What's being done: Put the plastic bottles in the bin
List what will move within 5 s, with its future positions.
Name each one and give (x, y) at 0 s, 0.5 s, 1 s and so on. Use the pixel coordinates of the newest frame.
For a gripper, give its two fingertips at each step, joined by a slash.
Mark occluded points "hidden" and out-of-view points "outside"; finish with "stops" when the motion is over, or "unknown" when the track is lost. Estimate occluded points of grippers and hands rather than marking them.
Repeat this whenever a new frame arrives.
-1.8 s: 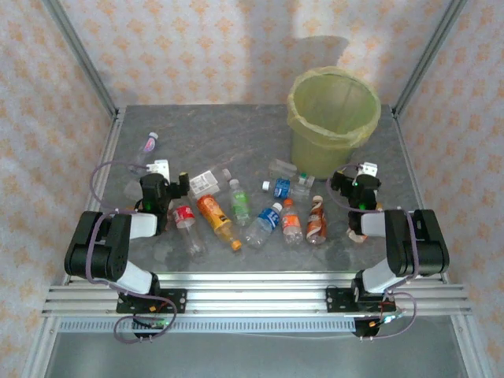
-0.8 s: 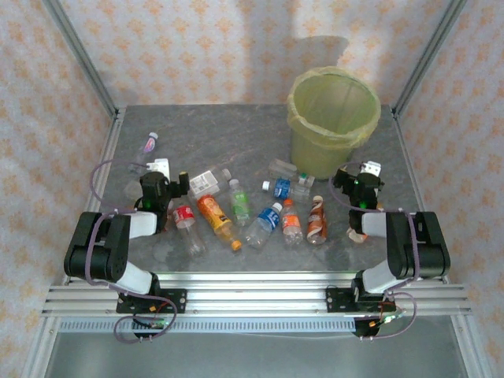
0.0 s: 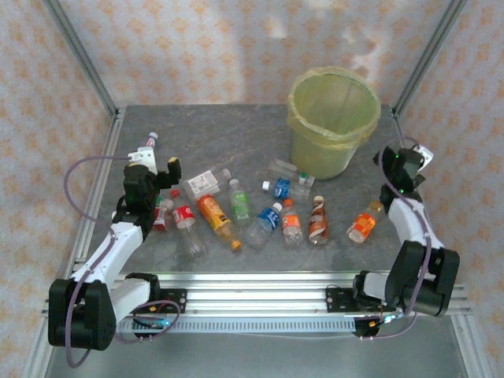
green bin with yellow liner: (332, 119) (328, 119) (325, 119) (320, 119) (308, 118) (296, 117) (284, 116) (277, 115) stops
clear bottle with pink label: (143, 154) (143, 154) (143, 154) (143, 154) (143, 154) (143, 154) (143, 154) (146, 152) (151, 149) (158, 129) (176, 72)
clear bottle with green neck label: (290, 172) (289, 173) (288, 174) (285, 175) (278, 177) (274, 178) (271, 180) stops
water bottle with blue label: (287, 189) (287, 190) (286, 191) (285, 192) (282, 194) stops
robot's left gripper: (142, 162)/(172, 159) (137, 153)/(167, 147) (122, 138)/(150, 127) (116, 144)/(144, 136) (116, 153)/(144, 149) (123, 152)/(150, 151) (127, 152)/(152, 151) (135, 153)/(152, 152) (145, 149)/(156, 148) (154, 141)/(164, 140) (170, 75)/(180, 73)
robot's right gripper: (388, 152)/(410, 171) (387, 141)/(403, 158) (374, 131)/(385, 145) (353, 130)/(365, 142) (343, 130)/(355, 142) (334, 131)/(346, 143) (318, 129)/(331, 140) (312, 128)/(325, 139) (312, 130)/(326, 143) (317, 131)/(335, 145) (334, 131)/(356, 147)

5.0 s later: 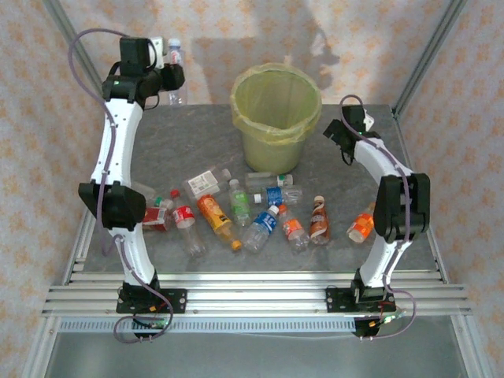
clear bottle with pink label: (176, 72) (244, 49) (283, 80) hidden hidden hidden hidden hidden hidden hidden hidden
small orange juice bottle: (365, 223) (365, 223) (365, 223) (365, 223) (365, 223) (365, 223) (365, 223) (365, 223) (364, 223) (363, 220) (353, 201)
robot's left gripper: (169, 76)/(179, 74) (235, 49)/(245, 49) (276, 79)/(284, 81) (276, 99)/(287, 102) (270, 98)/(291, 105) (262, 86)/(289, 95) (219, 42)/(255, 49) (170, 99)/(206, 98) (133, 141)/(168, 130) (126, 167)/(158, 152) (120, 179)/(148, 159)
robot's right gripper: (334, 131)/(356, 147) (355, 146)/(379, 164) (377, 172)/(403, 194) (376, 193)/(401, 215) (369, 210)/(391, 233) (363, 211)/(385, 233) (357, 213)/(377, 234) (353, 212)/(373, 233) (348, 215)/(368, 235) (355, 223)/(366, 234) (347, 196)/(359, 206)

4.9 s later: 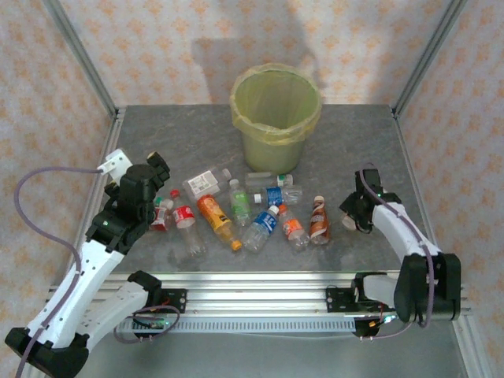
small orange juice bottle: (358, 210) (333, 163) (307, 115) (286, 81) (281, 101) hidden hidden hidden hidden hidden hidden
robot's left gripper: (121, 176)/(150, 157) (119, 181)/(148, 161) (121, 180)/(149, 161) (122, 181)/(150, 161) (124, 180)/(153, 161) (124, 181)/(153, 163) (123, 181)/(152, 163) (123, 182)/(152, 163) (126, 181)/(155, 163) (135, 177)/(164, 160) (139, 175)/(167, 158)
robot's right gripper: (349, 208)/(361, 218) (336, 140)/(351, 149) (297, 92)/(313, 97) (272, 90)/(287, 93) (270, 109)/(284, 110) (269, 116)/(288, 115) (270, 107)/(291, 107) (285, 82)/(317, 84) (317, 140)/(349, 146) (319, 194)/(348, 202) (315, 215)/(340, 222)

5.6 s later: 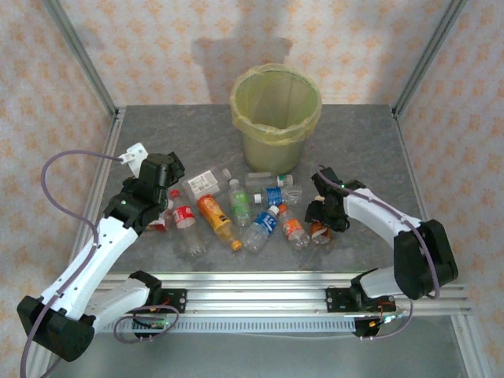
brown coffee bottle: (320, 222) (326, 224) (328, 222) (330, 203) (330, 162) (321, 109) (296, 81) (284, 93) (281, 105) (278, 115) hidden
robot's left gripper: (139, 175)/(168, 158) (139, 175)/(168, 158) (139, 175)/(168, 158) (139, 175)/(168, 158) (140, 174)/(168, 157) (139, 174)/(167, 157) (138, 174)/(166, 156) (136, 175)/(165, 157) (134, 178)/(163, 160) (129, 182)/(157, 163) (122, 192)/(149, 171)
robot's right gripper: (312, 220)/(332, 226) (315, 225)/(334, 230) (319, 226)/(334, 231) (322, 208)/(337, 213) (322, 164)/(336, 170) (310, 114)/(325, 118) (286, 84)/(300, 87) (273, 104)/(287, 106) (273, 116)/(286, 117) (270, 118)/(289, 119) (268, 113)/(294, 115)

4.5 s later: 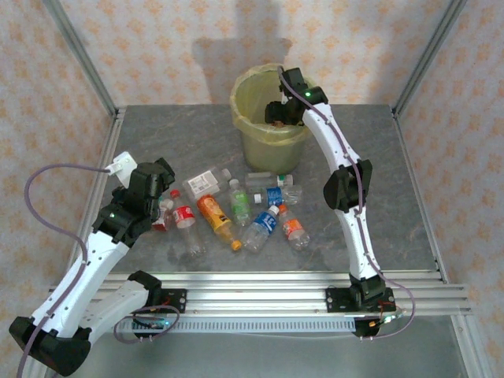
tea bottle with gold and red label: (144, 218) (144, 218) (144, 218) (144, 218) (144, 218) (144, 218) (144, 218) (143, 219) (138, 222) (133, 225) (123, 210)
robot's left gripper: (129, 182)/(157, 163) (122, 192)/(149, 172) (123, 202)/(149, 181) (125, 214)/(149, 192) (125, 223)/(143, 198) (133, 225)/(150, 201) (135, 229)/(150, 205) (136, 233)/(151, 209) (134, 241)/(149, 217) (134, 241)/(145, 224) (125, 227)/(134, 209)
robot's right gripper: (270, 118)/(290, 119) (268, 113)/(294, 115) (276, 97)/(304, 99) (285, 100)/(315, 102) (301, 103)/(334, 105) (305, 121)/(337, 125) (304, 119)/(335, 124) (304, 120)/(335, 125) (302, 121)/(333, 127) (302, 123)/(333, 129) (313, 123)/(345, 131)

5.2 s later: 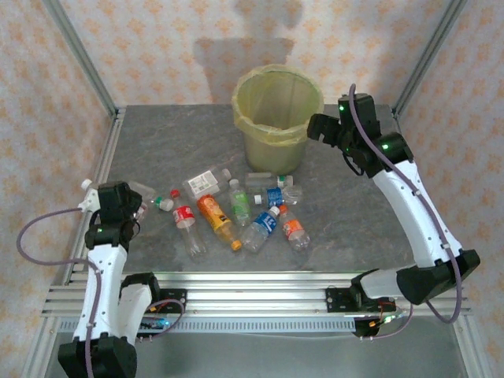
tea bottle with gold and red label: (117, 201) (134, 159) (206, 87) (255, 69) (273, 88) (269, 120) stops
robot's left gripper: (118, 214)/(128, 196) (134, 173)/(147, 158) (199, 98)/(218, 92) (248, 66)/(267, 68) (263, 90)/(279, 97) (262, 98)/(281, 109) (260, 94)/(282, 107) (232, 61)/(263, 73) (180, 100)/(215, 101) (149, 123)/(183, 114) (149, 127)/(184, 116)
robot's right gripper: (317, 124)/(349, 132) (320, 145)/(352, 153) (325, 155)/(356, 163) (325, 162)/(356, 170) (327, 162)/(357, 172) (327, 164)/(358, 175) (318, 188)/(345, 196) (299, 212)/(325, 214) (288, 230)/(313, 229) (286, 235)/(310, 232) (287, 235)/(307, 231)

